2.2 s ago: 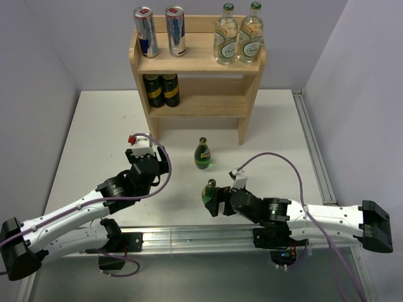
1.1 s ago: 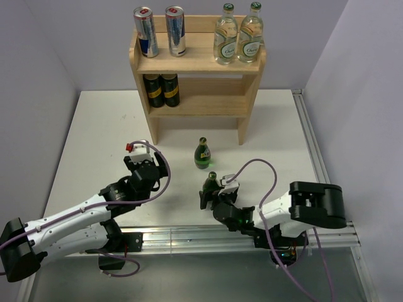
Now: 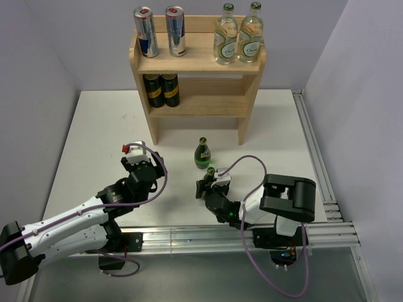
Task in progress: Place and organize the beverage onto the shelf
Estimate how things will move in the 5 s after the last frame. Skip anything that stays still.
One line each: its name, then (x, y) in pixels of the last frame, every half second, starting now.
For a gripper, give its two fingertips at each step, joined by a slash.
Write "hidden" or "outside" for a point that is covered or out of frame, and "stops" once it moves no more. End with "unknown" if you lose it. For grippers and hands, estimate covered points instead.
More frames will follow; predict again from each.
green glass bottle: (210, 184) (215, 171) (217, 127) (208, 105) (213, 96) (210, 90) stops
robot's right gripper: (197, 180)/(214, 178) (201, 169)/(220, 167) (204, 125)/(224, 126) (198, 111)/(217, 111) (204, 101)/(222, 102) (199, 93)/(218, 94) (201, 93)/(219, 95) (202, 89)/(220, 91) (200, 84)/(218, 87) (199, 84)/(221, 88) (195, 91)/(217, 92)

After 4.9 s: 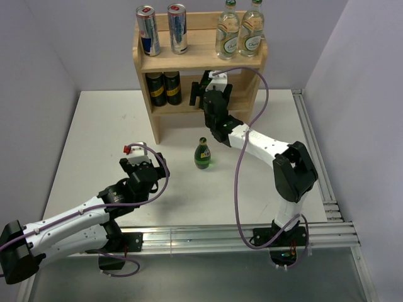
green glass bottle: (202, 154) (202, 154) (202, 154) (202, 154) (202, 154) (202, 154) (202, 153) (203, 152) (213, 146) (225, 119) (232, 100)
robot's right gripper: (196, 90)/(218, 91) (197, 92)/(220, 93) (199, 115)/(222, 115) (197, 173)/(218, 169) (190, 169)/(210, 167) (192, 160)/(212, 161) (193, 153)/(213, 155) (195, 151)/(210, 153) (203, 150)/(220, 152) (216, 119)/(236, 123) (225, 101)/(244, 106)

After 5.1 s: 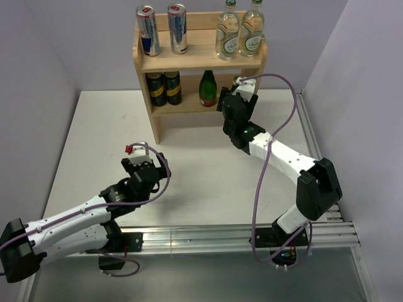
green glass bottle: (234, 95) (232, 88) (233, 85) stops
robot's right gripper: (226, 97)/(245, 102) (223, 91)/(241, 95) (224, 87)/(241, 92) (224, 84)/(241, 89) (220, 83)/(240, 89) (219, 83)/(240, 89) (223, 90)/(243, 97) (221, 91)/(243, 96) (219, 95)/(240, 99) (225, 100)/(243, 104) (227, 108)/(231, 109)

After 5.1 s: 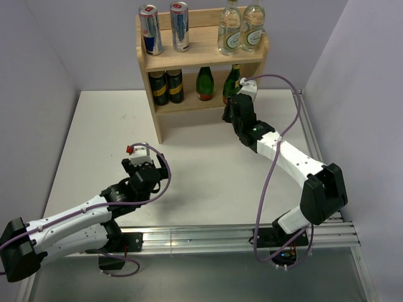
robot's left gripper: (143, 164)/(165, 161) (143, 164)/(165, 161) (143, 164)/(165, 161) (143, 165)/(165, 161) (141, 157)/(164, 153) (139, 154)/(162, 150) (136, 162)/(159, 158) stops
robot's right gripper: (226, 108)/(230, 108) (226, 99)/(230, 100) (232, 96)/(237, 97) (220, 95)/(241, 99) (205, 143)/(227, 139) (196, 128)/(197, 128) (195, 99)/(195, 99) (188, 96)/(188, 96) (187, 93)/(187, 93) (201, 98)/(201, 98) (219, 95)/(219, 95)

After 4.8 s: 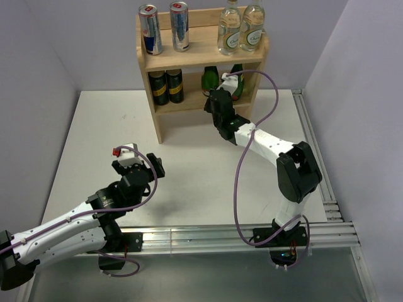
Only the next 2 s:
robot's left gripper: (137, 163)/(159, 158) (138, 164)/(160, 159) (137, 164)/(160, 160) (139, 147)/(162, 143) unknown
robot's right gripper: (211, 97)/(211, 97) (218, 96)/(227, 99) (206, 111)/(225, 114) (232, 142)/(251, 141) unknown

